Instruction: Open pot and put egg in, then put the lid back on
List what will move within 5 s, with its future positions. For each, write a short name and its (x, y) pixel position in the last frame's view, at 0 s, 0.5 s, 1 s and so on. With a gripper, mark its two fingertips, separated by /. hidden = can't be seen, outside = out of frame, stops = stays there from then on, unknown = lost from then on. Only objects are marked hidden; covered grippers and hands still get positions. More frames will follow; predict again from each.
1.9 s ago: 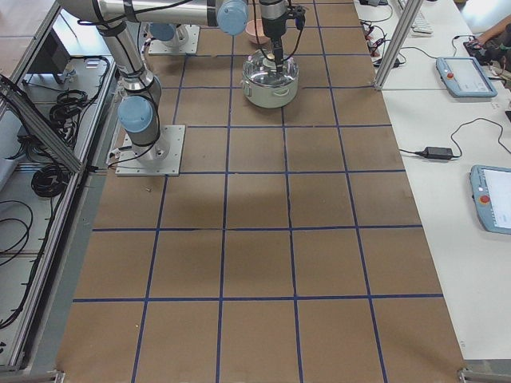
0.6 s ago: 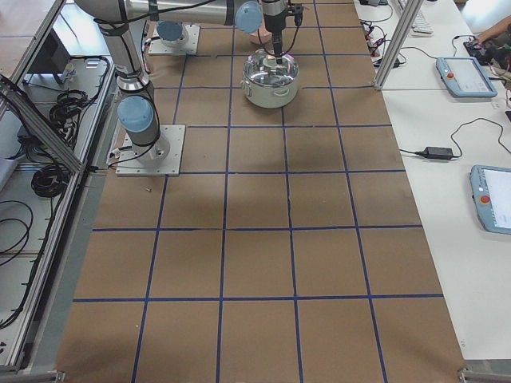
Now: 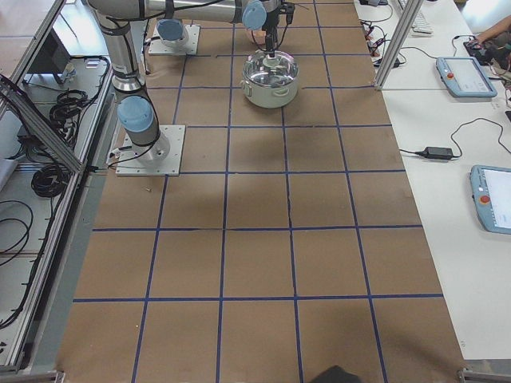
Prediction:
glass pot lid: (271, 68) (271, 68) (271, 68) (271, 68) (272, 69) (276, 73) (279, 77) (281, 81) (283, 84) stops
robot's left gripper: (262, 21)/(262, 31) (259, 26)/(259, 35) (258, 31)/(259, 40) (258, 31)/(258, 41) (258, 32)/(258, 41) (258, 34)/(258, 40) (259, 33)/(259, 39) (264, 11)/(264, 17) (271, 16)/(273, 23) (277, 48)/(279, 56) (272, 66)/(274, 73)
robot's right gripper: (274, 43)/(272, 57) (272, 49)/(269, 61) (271, 50)/(271, 63) (272, 53)/(272, 64) (274, 58)/(275, 65) (279, 61)/(280, 67) (281, 68)/(283, 76) (283, 68)/(285, 76) stops

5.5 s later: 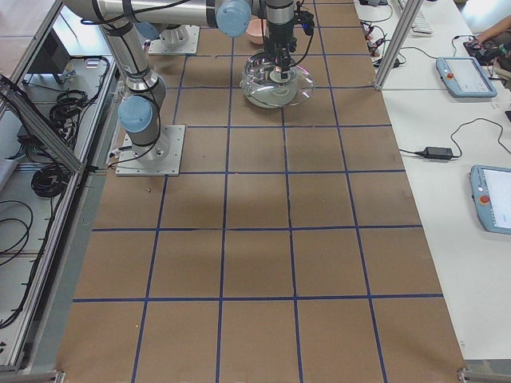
glass pot lid: (282, 85) (281, 84) (281, 83) (278, 78) (274, 68) (270, 57) (270, 61) (270, 65) stops
robot's left gripper: (268, 72)/(269, 79) (266, 74)/(268, 81) (269, 68)/(270, 77) (268, 32)/(271, 42) outside/(268, 4) outside stops
robot's right gripper: (283, 69)/(285, 78) (282, 69)/(284, 77) (281, 68)/(284, 77) (280, 64)/(282, 72) (275, 51)/(275, 59) (272, 45)/(271, 52) (269, 53)/(269, 60) (269, 55)/(270, 61) (271, 56)/(272, 63) stops

